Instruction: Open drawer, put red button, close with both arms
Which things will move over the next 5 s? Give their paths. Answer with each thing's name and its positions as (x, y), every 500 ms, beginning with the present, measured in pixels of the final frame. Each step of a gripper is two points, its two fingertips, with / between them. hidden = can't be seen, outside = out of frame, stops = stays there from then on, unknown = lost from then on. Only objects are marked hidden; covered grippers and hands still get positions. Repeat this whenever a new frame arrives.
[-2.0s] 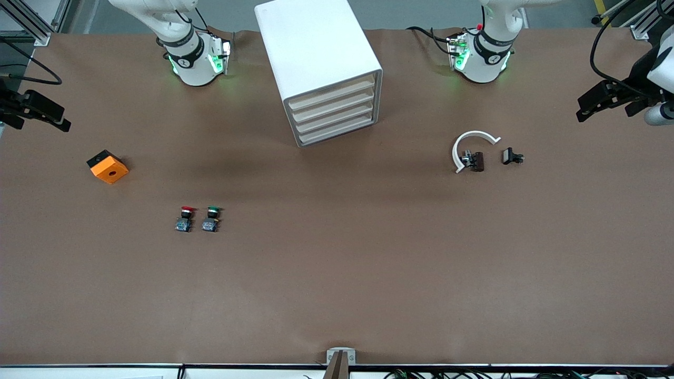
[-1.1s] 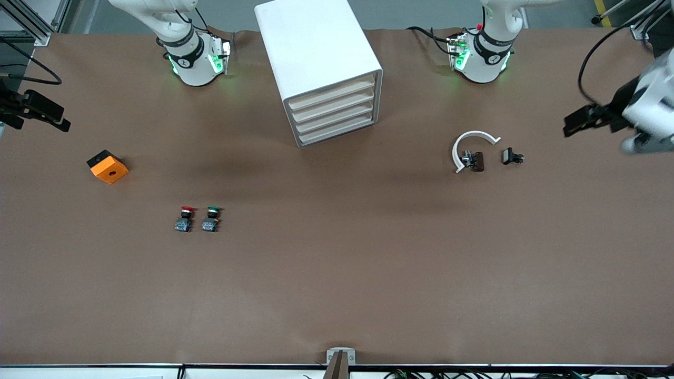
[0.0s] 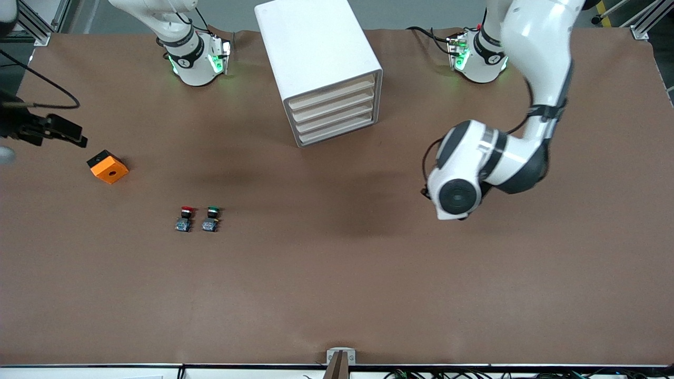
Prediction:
red push button: (185, 219) (185, 219) (185, 219) (185, 219) (185, 219) (185, 219) (185, 219) (185, 216) (184, 193) (209, 161) (264, 131)
white cabinet drawer: (321, 64) (321, 64) (321, 64) (321, 64) (321, 64) (321, 64) (321, 65) (329, 87) (335, 106) stops
robot's left gripper: (430, 182)/(449, 157) (388, 164)/(392, 137) (366, 151)/(365, 125) (354, 140)/(349, 118) (340, 123)/(337, 105) (333, 112)/(331, 98) (333, 107)/(332, 104) (342, 125)/(341, 122) (349, 141)/(348, 138) (355, 164)/(351, 146) (385, 202)/(382, 174)
robot's right gripper: (43, 142)/(85, 144) (93, 191)/(129, 191) (140, 211)/(171, 211) (156, 225)/(184, 226) (164, 224)/(191, 225) (171, 224)/(190, 225) (177, 224)/(188, 225) (178, 222)/(189, 223) (177, 200)/(190, 202) (194, 164)/(208, 168) (253, 132)/(266, 140)

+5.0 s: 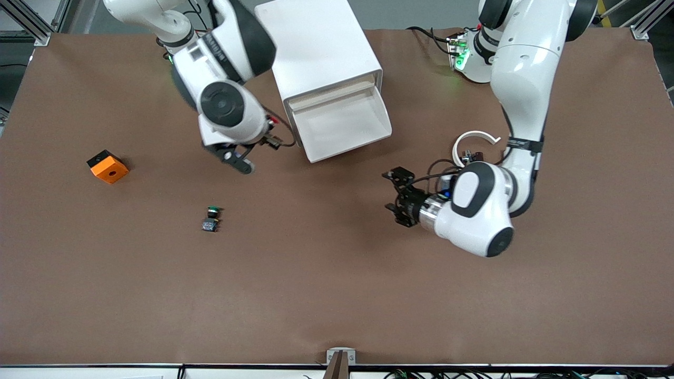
red push button: (266, 130) (324, 125) (344, 127) stops
robot's left gripper: (387, 204)/(384, 175) (428, 221)/(428, 190) (457, 222)/(461, 189) (473, 222)/(487, 190) (480, 219)/(501, 191) (475, 217)/(501, 194) (455, 214)/(484, 197) (426, 204)/(457, 193) (390, 186)/(421, 180) (365, 169)/(394, 163) (351, 165)/(379, 158)
robot's right gripper: (256, 130)/(268, 138) (319, 120)/(327, 130) (336, 124)/(343, 135) (337, 122)/(343, 134) (335, 115)/(347, 136) (305, 97)/(321, 126) (185, 75)/(218, 101) (92, 93)/(133, 107) (74, 115)/(116, 123) (67, 136)/(108, 138) (57, 145)/(97, 144)

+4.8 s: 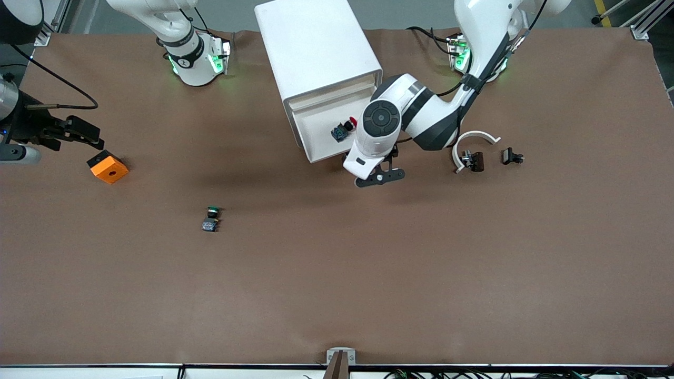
white cabinet drawer: (336, 109) (333, 101) (330, 92) (324, 75) (322, 67) stops
robot's left gripper: (353, 165)/(382, 159) (347, 160)/(375, 154) (335, 145)/(363, 138) (328, 128)/(355, 121) (322, 119)/(348, 111) (323, 136)/(350, 127) (377, 194)/(403, 179) (433, 217)/(462, 201) (477, 222)/(508, 207) (513, 213)/(547, 201) (527, 200)/(564, 189)
robot's right gripper: (60, 146)/(101, 146) (53, 145)/(94, 144) (30, 140)/(72, 141) (24, 131)/(67, 132) (24, 131)/(67, 132) (22, 128)/(66, 128) (18, 126)/(62, 126) (18, 125)/(62, 126) (16, 126)/(61, 127) (10, 131)/(55, 133) (12, 132)/(57, 133)

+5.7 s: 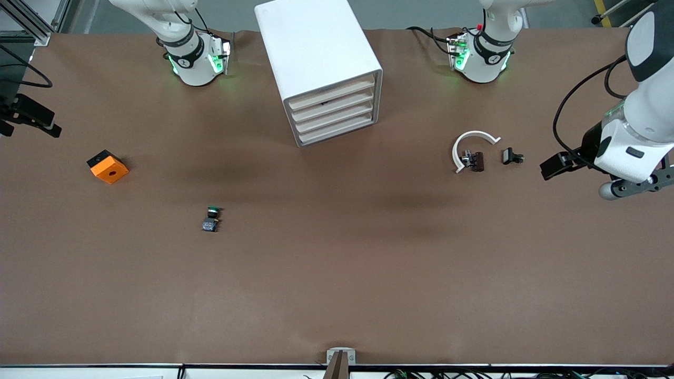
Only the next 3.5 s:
robot's left gripper: (545, 177)/(585, 166) (551, 168)/(593, 158) (552, 162)/(595, 153) (559, 148)/(604, 142) (557, 133)/(603, 129) (555, 131)/(601, 127) (569, 125)/(616, 122) (570, 125)/(617, 123)

